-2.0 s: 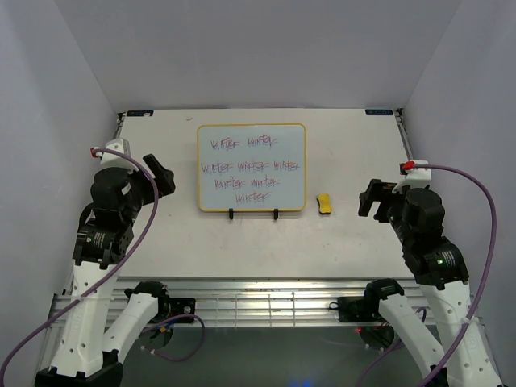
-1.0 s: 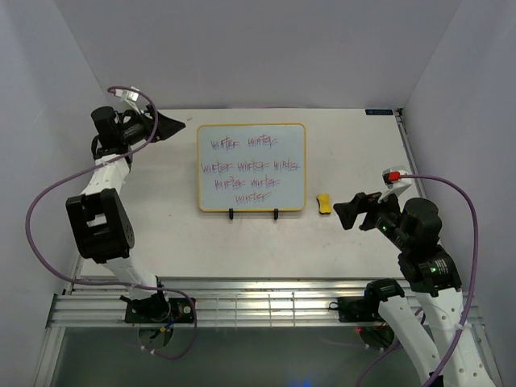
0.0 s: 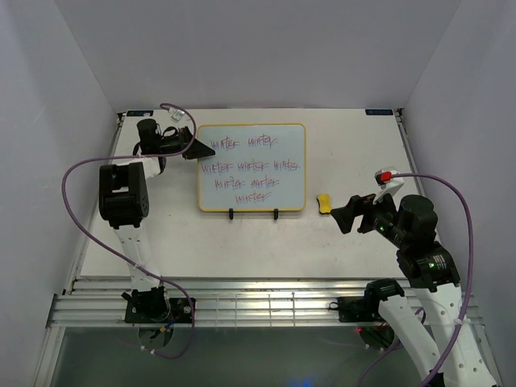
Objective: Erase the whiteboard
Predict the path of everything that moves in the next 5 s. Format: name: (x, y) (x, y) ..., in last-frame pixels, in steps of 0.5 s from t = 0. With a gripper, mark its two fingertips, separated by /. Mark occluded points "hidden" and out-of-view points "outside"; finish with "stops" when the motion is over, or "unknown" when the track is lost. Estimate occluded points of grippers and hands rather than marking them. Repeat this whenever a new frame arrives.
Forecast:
yellow-framed whiteboard: (252, 168) (252, 168) (252, 168) (252, 167) (252, 160) (253, 149) (250, 166) (242, 219) (244, 243) (246, 245) (248, 247)
robot's left gripper: (213, 152)/(215, 152) (214, 154)/(214, 154) (214, 153)/(214, 153) (213, 151)/(213, 151) (216, 139)/(216, 139) (217, 125)/(217, 125) (210, 138)/(210, 139) (207, 192)/(208, 192) (213, 215)/(213, 215) (213, 217)/(214, 217) (214, 220)/(215, 219)
robot's right gripper: (332, 210)/(356, 202) (331, 210)/(354, 202) (331, 210)/(354, 202) (331, 210)/(355, 202) (333, 208)/(358, 201) (337, 204)/(362, 201) (343, 189)/(370, 192) (329, 193)/(355, 195) (317, 201)/(339, 200) (315, 203)/(331, 202) (318, 202)/(327, 201)

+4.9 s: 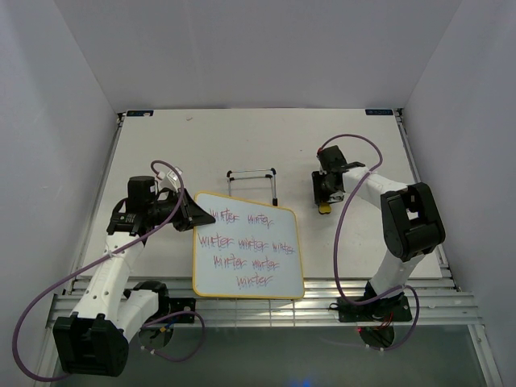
yellow-framed whiteboard: (248, 247) (248, 247) (250, 249) (253, 252) (254, 252) (256, 255) stops
yellow eraser: (324, 204) (323, 204) (293, 208) (253, 215) (226, 217) (226, 221) (256, 220) (232, 222) (228, 221) (233, 224) (236, 228)
robot's left gripper: (214, 220)/(215, 219) (214, 220)/(215, 220) (215, 220)/(216, 220) (221, 224)/(221, 223) (222, 223)/(222, 223) (222, 226)/(222, 225) (221, 226)/(222, 226) (221, 226)/(223, 225) (221, 226)/(223, 224) (222, 227)/(226, 224) (221, 222)/(226, 219)
robot's right gripper: (317, 203)/(328, 202) (319, 202)/(327, 202) (312, 196)/(320, 194) (249, 218)/(255, 213) (221, 219)/(226, 212) (222, 222)/(227, 215) (253, 220)/(259, 215) (229, 223)/(234, 217) (222, 222)/(226, 216) (232, 229)/(236, 222) (233, 230)/(236, 224)

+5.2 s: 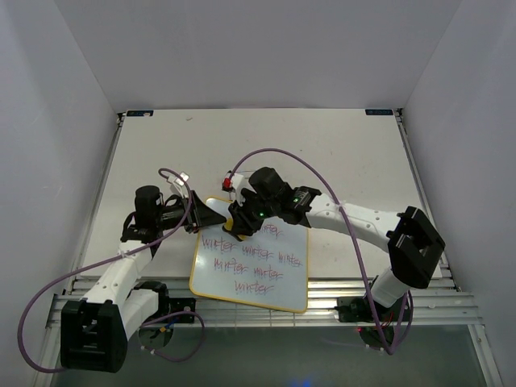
yellow eraser: (235, 230) (230, 227) (232, 219) (232, 211) (228, 217) (231, 229) (233, 227) (231, 224) (223, 215) stops
robot's right gripper: (231, 232)/(235, 225) (224, 226)/(228, 220) (226, 213)/(232, 208) (225, 210)/(230, 205) (224, 219)/(228, 213) (229, 232)/(232, 225) (232, 230)/(236, 223) (224, 224)/(229, 218) (217, 214)/(222, 209) (216, 215)/(222, 210) (220, 218)/(226, 213)

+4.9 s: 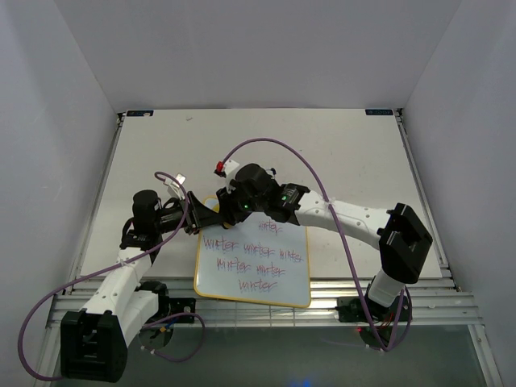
yellow eraser: (224, 217) (228, 222) (231, 226) (232, 225) (236, 222) (235, 223) (228, 226) (225, 226) (225, 223) (230, 206) (220, 208)
robot's right gripper: (219, 218)/(225, 212) (229, 218)/(235, 213) (225, 227)/(230, 221) (226, 226)/(232, 220) (229, 222)/(236, 217) (230, 223)/(236, 218) (221, 225)/(226, 220) (220, 223)/(227, 218) (220, 220)/(227, 217) (226, 203)/(234, 200) (216, 209)/(222, 204)

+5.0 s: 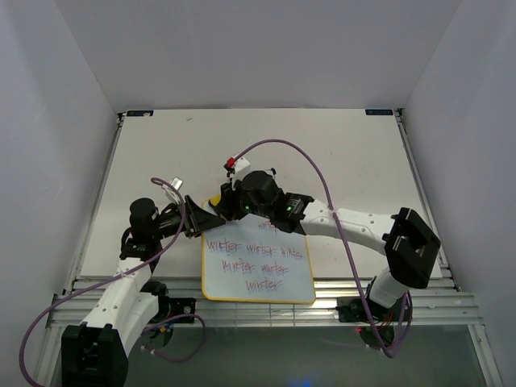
yellow eraser: (219, 207) (225, 219) (228, 226) (239, 233) (255, 234) (259, 233) (261, 232) (278, 234) (236, 232) (276, 231) (273, 242)
robot's right gripper: (216, 208)/(223, 203) (222, 219)/(229, 215) (222, 225)/(229, 221) (235, 232)/(242, 228) (259, 231)/(265, 227) (260, 233)/(266, 229) (252, 229)/(258, 226) (281, 234)/(287, 232) (230, 232)/(236, 227) (279, 225)/(286, 224) (280, 237)/(287, 235)

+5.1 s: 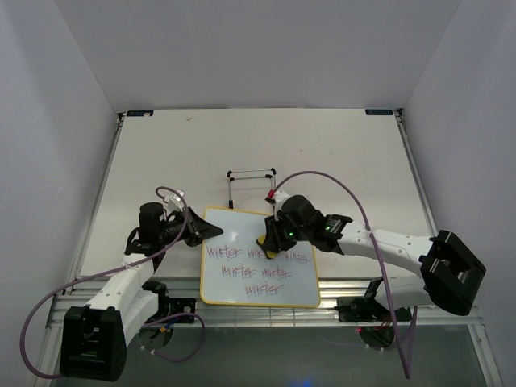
yellow eraser: (267, 247) (231, 257) (257, 253) (239, 257) (220, 253) (230, 250) (221, 270) (247, 269) (273, 264) (222, 284) (270, 278)
robot's right gripper: (263, 246)/(268, 243) (228, 255)/(234, 251) (289, 251)/(296, 249) (218, 258)/(225, 253) (214, 252)/(220, 247) (237, 241)/(244, 236) (216, 272)/(221, 266) (263, 263)/(269, 259) (282, 261)/(289, 259) (210, 285)/(216, 279) (276, 278)/(282, 275)

